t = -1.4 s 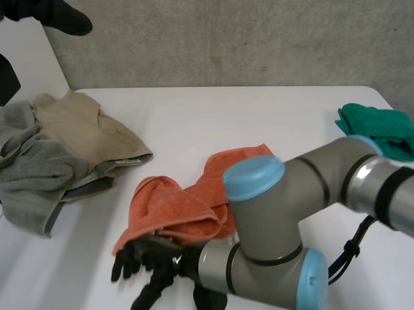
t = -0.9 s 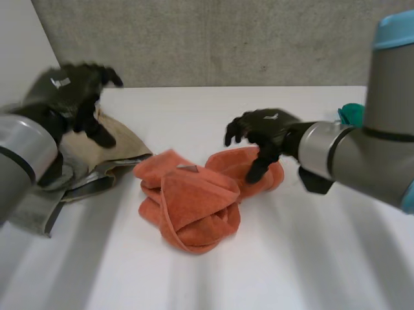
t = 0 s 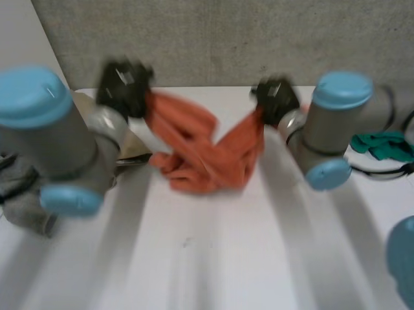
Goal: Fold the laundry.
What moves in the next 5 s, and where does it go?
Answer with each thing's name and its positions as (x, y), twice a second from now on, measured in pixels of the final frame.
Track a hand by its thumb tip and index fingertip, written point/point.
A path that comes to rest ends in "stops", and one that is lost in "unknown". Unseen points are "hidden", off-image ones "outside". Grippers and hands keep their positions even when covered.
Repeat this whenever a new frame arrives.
orange towel: (207, 147) (207, 148) (207, 148) (207, 149) (219, 142) (205, 119) (217, 167) (208, 172) (206, 170) (202, 184) (199, 192)
left black robot hand: (146, 108)/(149, 96) (138, 129)/(144, 100) (131, 149)/(140, 104) (123, 169)/(135, 108) (133, 127)/(137, 97) (127, 72)/(126, 60) (156, 178)/(160, 167) (156, 160)/(158, 149) (149, 132)/(149, 123) (134, 147)/(143, 118) (144, 248)/(160, 204)
right black robot hand: (267, 121)/(258, 110) (269, 100)/(260, 86) (272, 80)/(263, 62) (274, 59)/(265, 37) (302, 27)/(294, 14) (313, 14)/(308, 0) (302, 116)/(293, 81) (297, 178)/(277, 129) (254, 201)/(241, 167) (239, 199)/(229, 172) (262, 196)/(248, 160)

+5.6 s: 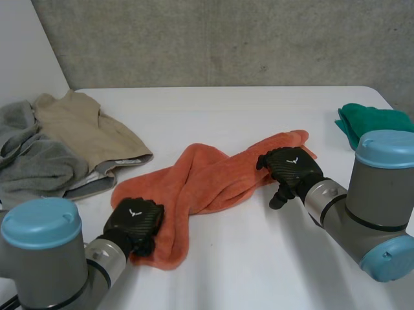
orange towel: (199, 192) (207, 180) (201, 176) (200, 185) (202, 181) (207, 173) (191, 165) (162, 163) (193, 129) (197, 67) (222, 121)
left black robot hand: (151, 247)/(157, 232) (130, 183)/(130, 171) (128, 163)/(129, 154) (120, 201)/(127, 173) (120, 250)/(134, 203) (116, 192)/(118, 181) (111, 136)/(108, 125) (86, 108)/(82, 98) (93, 131)/(92, 119) (93, 57)/(91, 45) (114, 125)/(116, 115)
right black robot hand: (274, 205)/(259, 167) (262, 226)/(243, 187) (228, 211)/(215, 179) (236, 187)/(225, 163) (249, 184)/(237, 153) (266, 198)/(252, 163) (245, 197)/(234, 166) (256, 159)/(249, 145) (326, 71)/(317, 56) (342, 32)/(333, 16) (330, 122)/(318, 86)

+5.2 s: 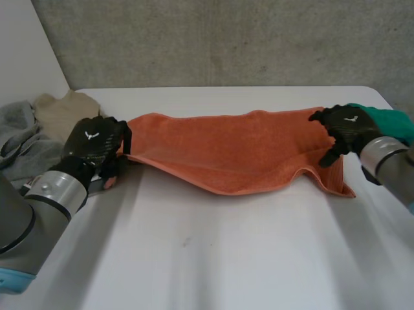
orange towel: (233, 150) (233, 149) (233, 150) (235, 159) (236, 167) (234, 174) (233, 181) (240, 211) (250, 197) (252, 187) (254, 187)
left black robot hand: (124, 161)/(127, 152) (119, 149)/(120, 140) (112, 147)/(113, 138) (113, 173)/(116, 165) (113, 190)/(117, 182) (108, 185)/(114, 176) (103, 181)/(111, 169) (102, 264)/(114, 253) (124, 205)/(138, 190) (135, 175)/(154, 142) (136, 183)/(160, 128)
right black robot hand: (323, 163)/(310, 119) (328, 200)/(321, 169) (326, 193)/(322, 174) (348, 195)/(341, 182) (365, 200)/(355, 189) (367, 211)/(354, 194) (369, 221)/(353, 199) (402, 234)/(395, 223) (394, 187)/(385, 171) (388, 183)/(373, 153) (395, 201)/(376, 162)

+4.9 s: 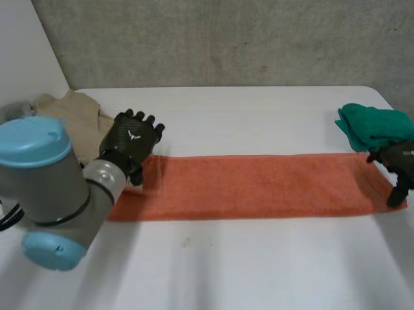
orange towel: (252, 187) (270, 189) (292, 196) (250, 196) (239, 194) (222, 195) (221, 201) (221, 201) (220, 196) (218, 190) (217, 186)
left black robot hand: (137, 182)/(161, 129) (127, 187)/(148, 130) (116, 198)/(136, 139) (127, 196)/(148, 131) (142, 198)/(165, 130) (165, 190)/(188, 121) (197, 200)/(217, 134) (181, 235)/(197, 176) (194, 226)/(225, 161) (207, 218)/(253, 146) (218, 211)/(275, 134)
right black robot hand: (392, 203)/(369, 160) (413, 189)/(411, 174) outside (223, 219)/(211, 199) (265, 221)/(248, 187) (221, 201)/(210, 167) (255, 194)/(242, 133) (249, 217)/(231, 163) (236, 214)/(220, 171) (223, 211)/(209, 179) (212, 208)/(200, 185)

